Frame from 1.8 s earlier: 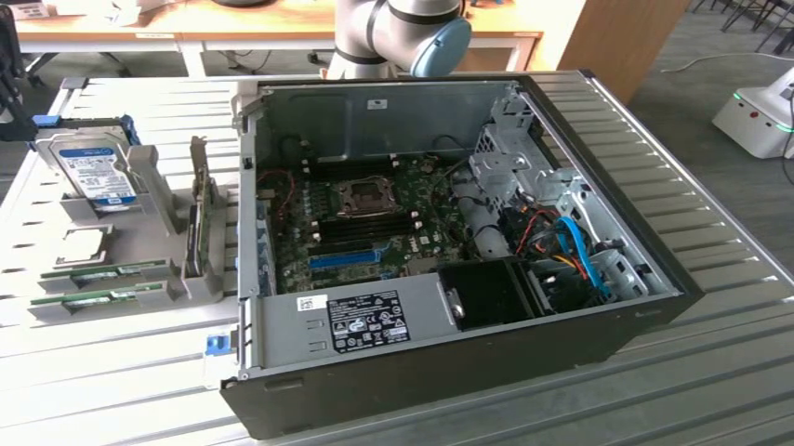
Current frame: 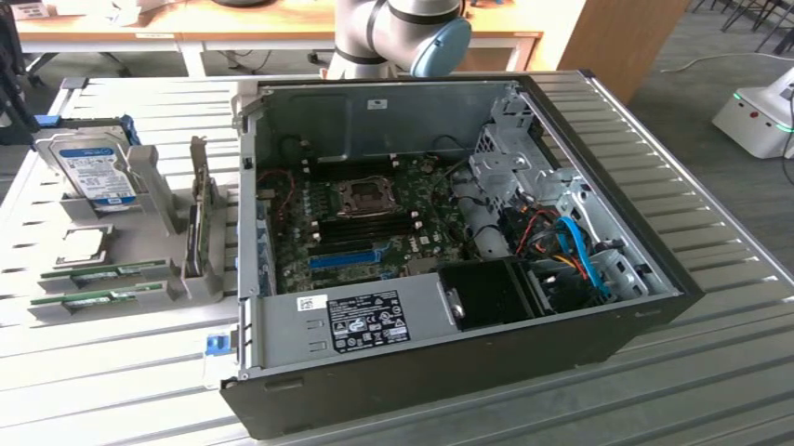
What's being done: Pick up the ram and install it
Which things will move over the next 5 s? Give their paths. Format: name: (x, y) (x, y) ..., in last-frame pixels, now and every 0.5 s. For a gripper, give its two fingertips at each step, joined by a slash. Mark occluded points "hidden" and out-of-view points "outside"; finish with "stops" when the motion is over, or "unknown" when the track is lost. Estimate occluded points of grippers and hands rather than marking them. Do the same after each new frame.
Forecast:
black robot gripper: (35, 129)/(17, 144) (35, 129)/(17, 144) (35, 130)/(17, 145) (35, 130)/(17, 145) (34, 132)/(16, 147) (33, 134)/(15, 149) (32, 136)/(14, 151) (34, 139)/(16, 154) (36, 142)/(18, 157) (38, 145)/(20, 160) (41, 149)/(22, 164)

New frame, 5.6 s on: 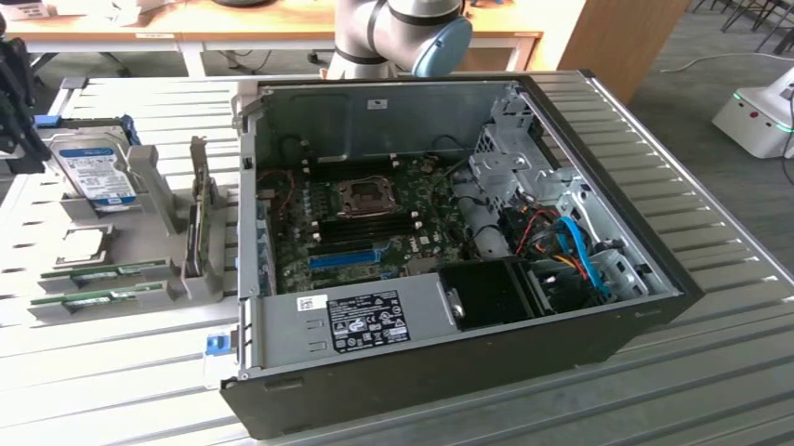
black robot gripper: (47, 159)/(29, 172) (52, 166)/(34, 179) (56, 172)/(39, 186) (61, 179)/(44, 193) (67, 186)/(49, 199) (70, 191)/(53, 205) (74, 197)/(57, 210) (78, 202)/(61, 215) (82, 208)/(66, 220) (86, 213)/(70, 226) (90, 218)/(74, 231)

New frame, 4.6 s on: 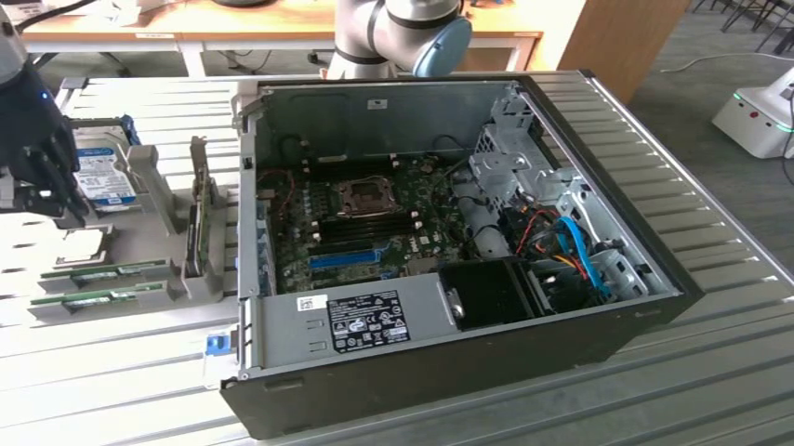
black robot gripper: (87, 214)/(71, 227) (90, 219)/(75, 232) (94, 224)/(79, 238) (97, 229)/(83, 242) (99, 232)/(85, 246) (101, 235)/(86, 248) (101, 239)/(86, 252) (100, 243)/(86, 256) (99, 247)/(85, 261) (98, 251)/(84, 265) (96, 256)/(82, 270)

